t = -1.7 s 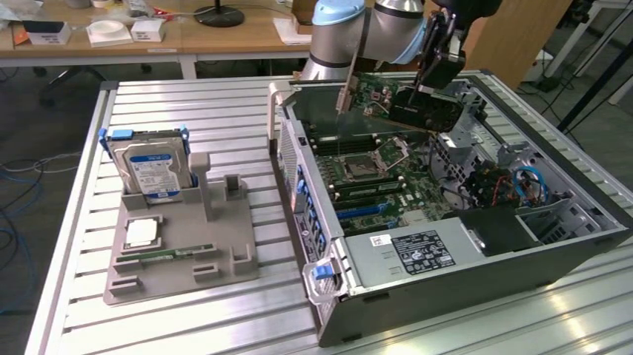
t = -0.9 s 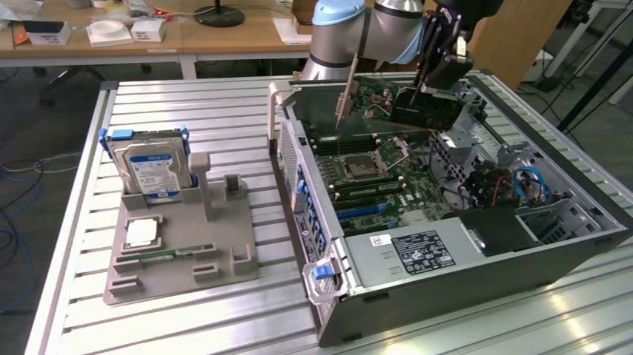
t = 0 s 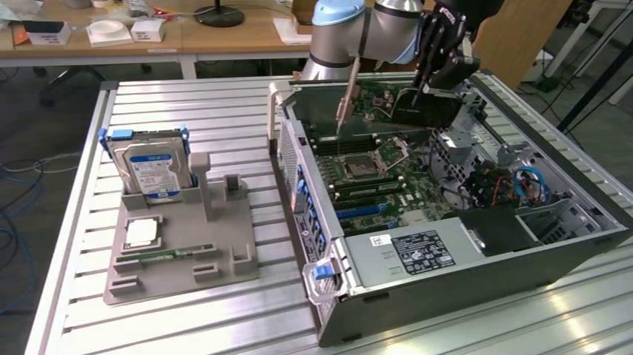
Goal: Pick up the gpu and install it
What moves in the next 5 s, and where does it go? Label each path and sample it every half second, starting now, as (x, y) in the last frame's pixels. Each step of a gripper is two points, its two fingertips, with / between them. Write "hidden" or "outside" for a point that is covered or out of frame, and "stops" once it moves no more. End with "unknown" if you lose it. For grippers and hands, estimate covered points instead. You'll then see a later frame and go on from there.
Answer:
graphics card: (402, 104) (402, 105) (402, 106) (402, 107) (401, 108) (400, 109) (400, 111) (400, 112) (400, 113) stops

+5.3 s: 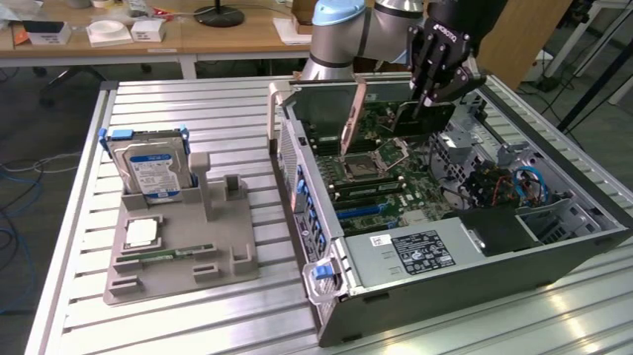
graphics card: (398, 119) (397, 122) (396, 124) (396, 126) (396, 126) (395, 127) (393, 131) (391, 135) (389, 139) (388, 143) (387, 147)
gripper: (412, 110)/(417, 117) (411, 112)/(416, 120) (410, 115)/(416, 122) (409, 117)/(415, 124) (409, 118)/(414, 125) (409, 118)/(414, 125) (408, 121)/(413, 128) (406, 126)/(411, 133) (404, 130)/(410, 137) (403, 134)/(408, 141) (402, 138)/(406, 145)

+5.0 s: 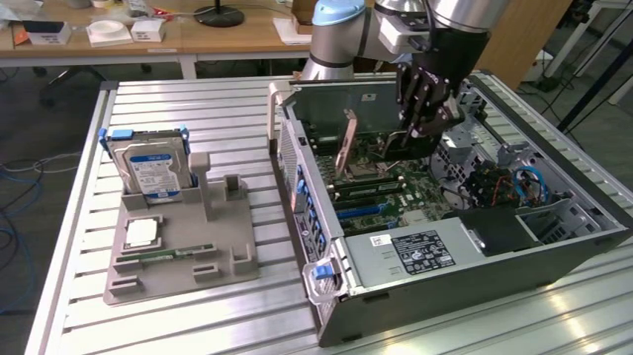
graphics card: (387, 147) (385, 150) (384, 153) (383, 156) (382, 158) (381, 161) (381, 163) stops
gripper: (402, 138)/(406, 145) (400, 141)/(405, 148) (399, 144)/(404, 152) (398, 147)/(403, 154) (397, 150)/(402, 157) (396, 152)/(401, 160) (396, 154)/(400, 161) stops

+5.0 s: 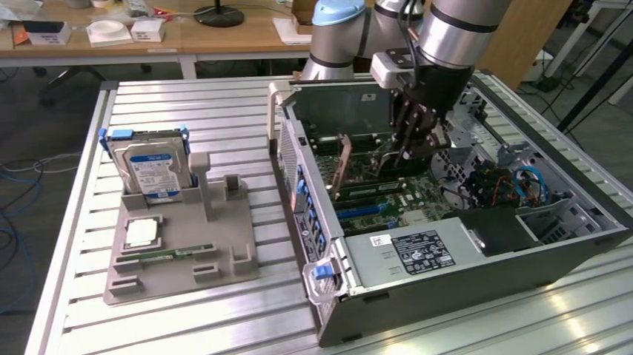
graphics card: (379, 168) (378, 170) (376, 173) (375, 175) (374, 178) (373, 181) (372, 183) (371, 185) (370, 187) (368, 189) (367, 191)
gripper: (395, 158)/(399, 166) (394, 161)/(398, 168) (392, 165)/(396, 172) (391, 167)/(394, 174) (389, 170)/(393, 177) (388, 172)/(391, 179) (387, 174)/(390, 182) (385, 177)/(389, 184) (383, 179)/(387, 186) (380, 181)/(384, 188) (379, 183)/(383, 190)

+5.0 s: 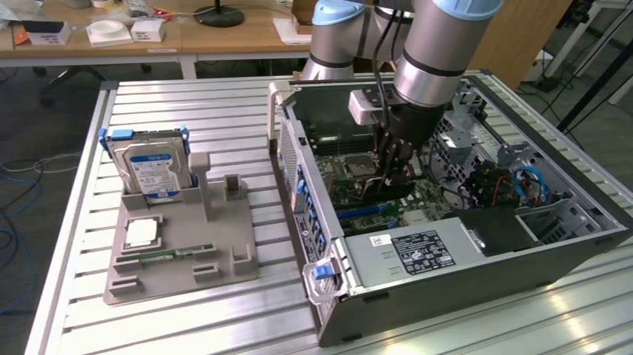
gripper: (379, 183)/(383, 190) (377, 185)/(380, 193) (374, 187)/(378, 195) (373, 189)/(376, 196) (371, 190)/(375, 197) stops

